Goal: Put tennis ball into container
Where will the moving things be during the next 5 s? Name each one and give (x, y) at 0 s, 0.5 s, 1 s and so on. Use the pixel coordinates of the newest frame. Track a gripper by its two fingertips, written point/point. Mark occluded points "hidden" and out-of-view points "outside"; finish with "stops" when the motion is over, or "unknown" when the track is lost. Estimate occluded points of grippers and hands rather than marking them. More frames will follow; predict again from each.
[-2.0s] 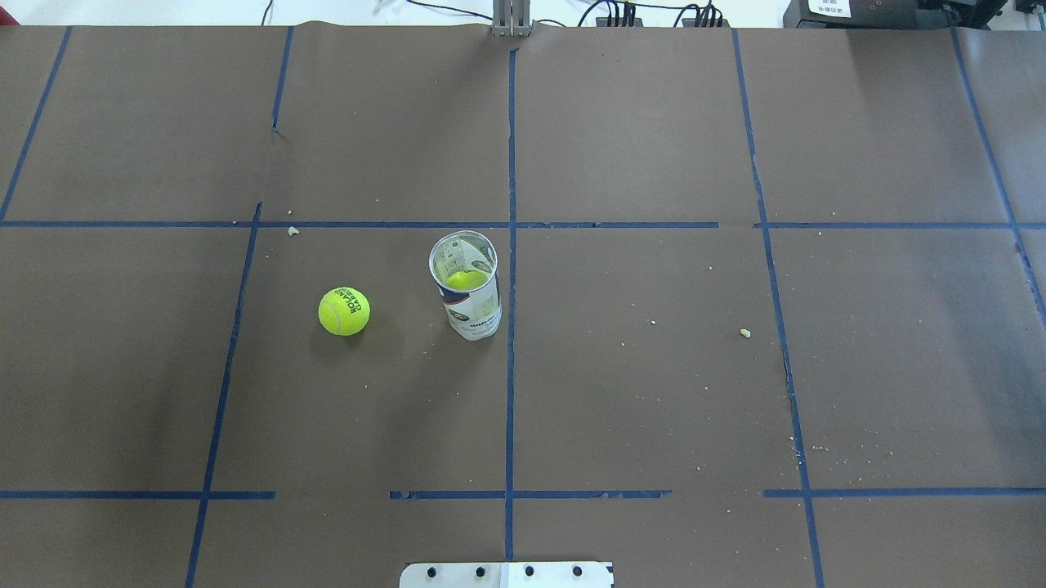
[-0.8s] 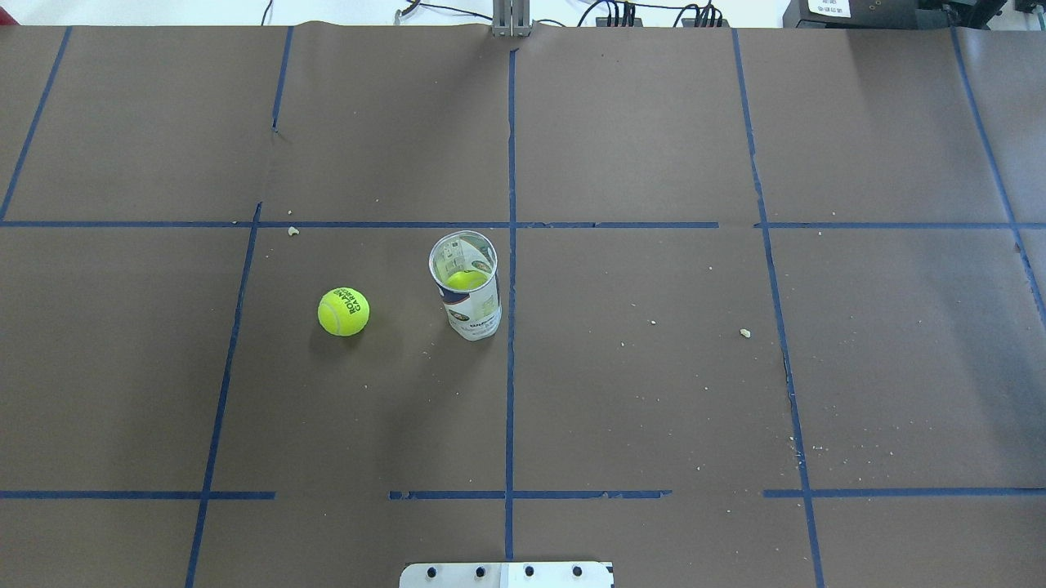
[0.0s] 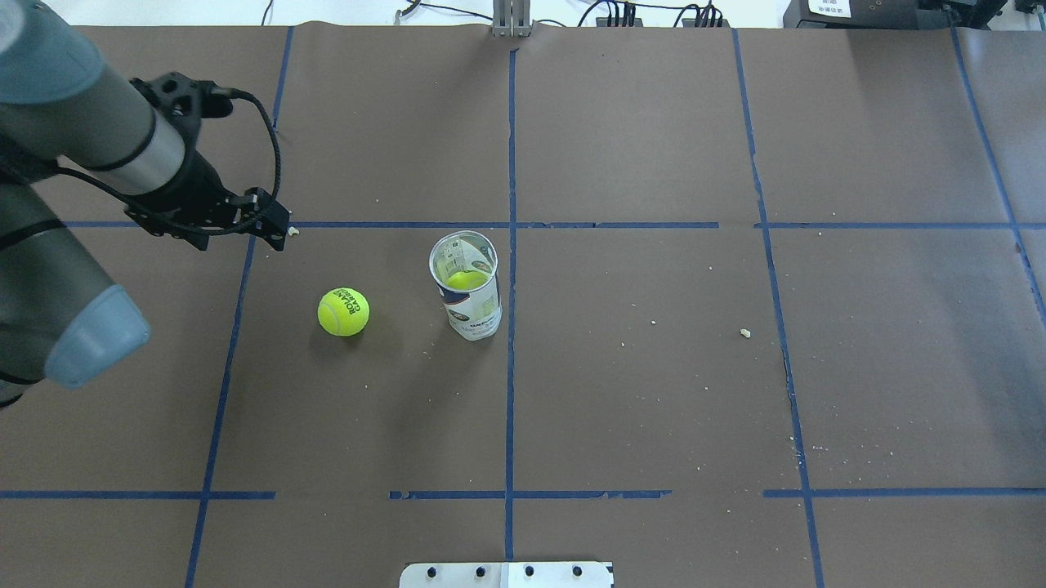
yellow tennis ball: (343, 310) (343, 310) (343, 310) (343, 310) (343, 310) (343, 310) (339, 308) (343, 261) (349, 203) (418, 207) (444, 236)
robot's left gripper: (230, 255)/(297, 257) (281, 298)/(343, 299) (304, 311)/(364, 310) (314, 303)/(371, 303) (316, 302)/(373, 302) (317, 306)/(372, 305) (326, 307)/(366, 306) (302, 253)/(348, 252) (313, 193)/(369, 191) (392, 208)/(446, 199) (421, 236)/(472, 227)

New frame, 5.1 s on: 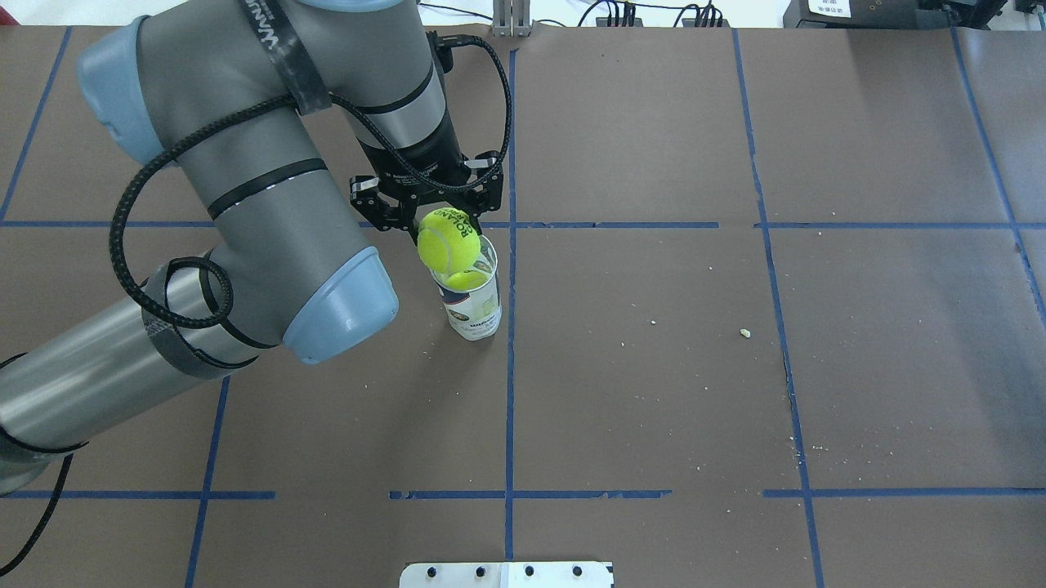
yellow tennis ball: (448, 240) (454, 251) (459, 257) (464, 267) stops
robot's left gripper: (423, 241)/(475, 232) (432, 250)/(483, 243) (418, 248)/(493, 237) (397, 239)/(476, 229) (283, 170)/(361, 175) outside/(70, 128) outside outside outside stops

